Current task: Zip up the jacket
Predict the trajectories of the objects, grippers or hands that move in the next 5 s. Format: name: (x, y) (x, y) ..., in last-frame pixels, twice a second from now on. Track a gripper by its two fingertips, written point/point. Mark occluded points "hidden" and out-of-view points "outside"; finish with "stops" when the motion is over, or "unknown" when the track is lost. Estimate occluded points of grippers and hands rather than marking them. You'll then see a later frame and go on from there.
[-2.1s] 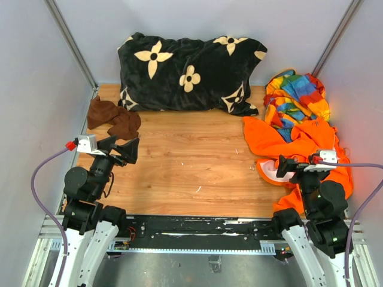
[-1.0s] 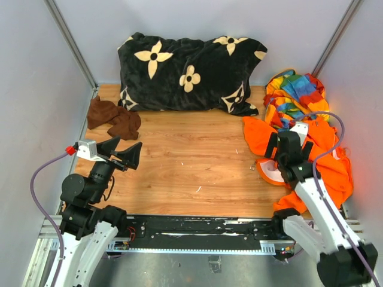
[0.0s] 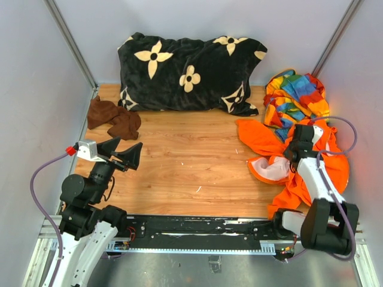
orange jacket: (297, 161) (270, 141) (219, 130) (199, 152) (194, 157) (194, 157) (194, 156) (191, 150) (193, 143) (189, 149) (189, 151)
robot's left gripper: (121, 137)/(141, 141) (121, 137)/(141, 141) (121, 137)/(141, 141) (128, 136)/(147, 138) (155, 152)/(171, 151) (178, 170)/(196, 173) (188, 167)/(196, 168) (171, 138)/(172, 138) (128, 114)/(128, 113) (120, 132)/(128, 128) (119, 131)/(137, 126)
robot's right gripper: (289, 154)/(291, 155) (263, 119)/(266, 119) (203, 109)/(206, 108) (192, 140)/(203, 128) (217, 159)/(234, 147) (216, 171)/(233, 162) (221, 171)/(225, 169) (240, 161)/(241, 161) (257, 147)/(258, 147) (254, 159)/(258, 159) (236, 158)/(252, 153)

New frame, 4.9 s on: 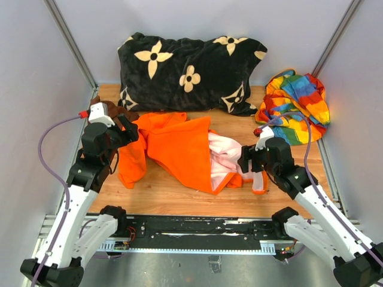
orange jacket: (189, 151) (190, 151) (190, 151) (191, 151) (191, 152) (191, 155) (191, 155) (191, 155) (191, 155) (189, 160) (189, 162)
robot's left gripper: (118, 130)/(136, 124) (131, 148)/(149, 143) (140, 156)/(156, 150) (144, 160)/(159, 153) (151, 149)/(165, 142) (154, 132)/(168, 124) (138, 144)/(154, 136) (157, 155)/(172, 151) (159, 162)/(172, 157) (152, 159)/(152, 159) (130, 166)/(135, 163)
robot's right gripper: (239, 161)/(254, 156) (220, 136)/(237, 128) (197, 125)/(210, 114) (198, 125)/(199, 124) (194, 133)/(195, 132) (174, 169)/(174, 168) (174, 181)/(179, 170) (209, 164)/(221, 154) (222, 166)/(239, 160) (223, 164)/(240, 158) (220, 160)/(237, 153)

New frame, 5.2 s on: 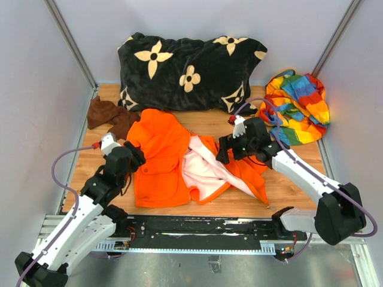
orange jacket: (189, 163) (189, 163) (189, 163) (191, 157) (197, 155) (196, 156) (196, 156) (195, 156) (191, 155) (191, 155) (188, 156)
robot's left gripper: (129, 159)/(142, 151) (157, 147)/(173, 143) (162, 170)/(177, 167) (157, 174)/(172, 170) (155, 175)/(170, 171) (157, 159)/(174, 155) (168, 130)/(187, 128) (174, 126)/(192, 125) (142, 127)/(159, 121) (154, 129)/(172, 125) (157, 145)/(174, 142)
robot's right gripper: (216, 158)/(231, 151) (203, 145)/(214, 139) (204, 143)/(205, 142) (232, 99)/(233, 99) (236, 96)/(237, 96) (210, 130)/(220, 122) (233, 143)/(253, 135) (252, 151)/(274, 150) (256, 149)/(277, 152) (253, 151)/(273, 155) (254, 151)/(255, 151)

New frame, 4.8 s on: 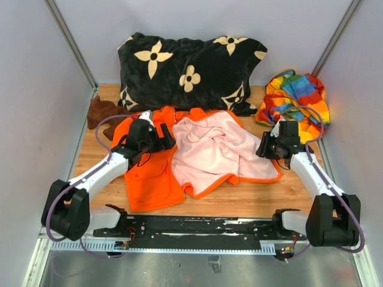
orange jacket: (191, 155) (185, 156) stops
robot's left gripper: (157, 144)/(175, 141) (155, 150)/(172, 146) (157, 155)/(173, 151) (160, 156)/(175, 152) (164, 158)/(179, 155) (162, 160)/(178, 157) (162, 160)/(178, 158) (165, 160)/(180, 156) (177, 162)/(191, 159) (182, 162)/(196, 158) (185, 166)/(198, 163)
robot's right gripper: (257, 153)/(263, 154) (230, 153)/(231, 153) (198, 189)/(202, 184) (201, 170)/(211, 159) (211, 145)/(225, 141) (188, 128)/(202, 123) (165, 142)/(177, 136) (176, 134)/(189, 123) (209, 163)/(225, 152) (202, 178)/(216, 164) (197, 179)/(211, 164)

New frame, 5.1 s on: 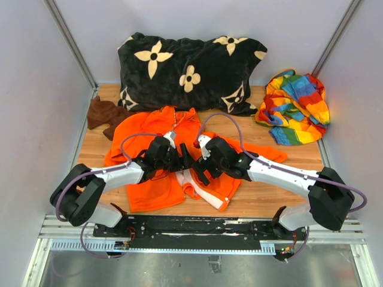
robot's left gripper: (185, 167)/(198, 164) (177, 172)/(188, 169) (175, 169)/(188, 166) (183, 167)/(189, 166) (193, 134)/(195, 134) (186, 129)/(194, 129) (183, 152)/(199, 150) (178, 164)/(195, 161) (185, 162)/(190, 161) (196, 153)/(196, 153) (195, 155)/(196, 155)
robot's right gripper: (199, 178)/(214, 164) (212, 179)/(229, 167) (211, 177)/(227, 166) (212, 176)/(229, 166) (220, 170)/(238, 163) (216, 166)/(234, 158) (218, 174)/(235, 165) (218, 175)/(235, 167) (212, 182)/(228, 171) (212, 179)/(228, 168) (199, 184)/(213, 169)

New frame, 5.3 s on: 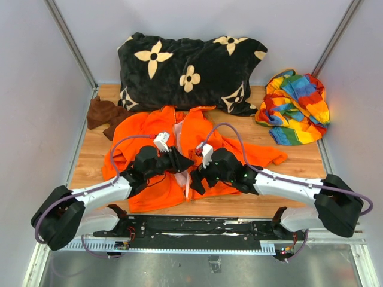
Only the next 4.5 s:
robot's left gripper: (189, 162)/(194, 162) (174, 172)/(184, 170) (175, 181)/(186, 179) (182, 185)/(192, 183) (181, 185)/(187, 184) (185, 185)/(186, 185) (193, 175)/(193, 175) (197, 174)/(197, 174) (198, 178)/(198, 178) (191, 179)/(196, 179)
robot's right gripper: (190, 186)/(203, 172) (182, 187)/(194, 172) (191, 182)/(205, 166) (205, 182)/(221, 169) (205, 182)/(221, 168) (203, 183)/(219, 169) (203, 181)/(213, 169) (198, 188)/(205, 180) (200, 182)/(204, 176) (202, 179)/(202, 178)

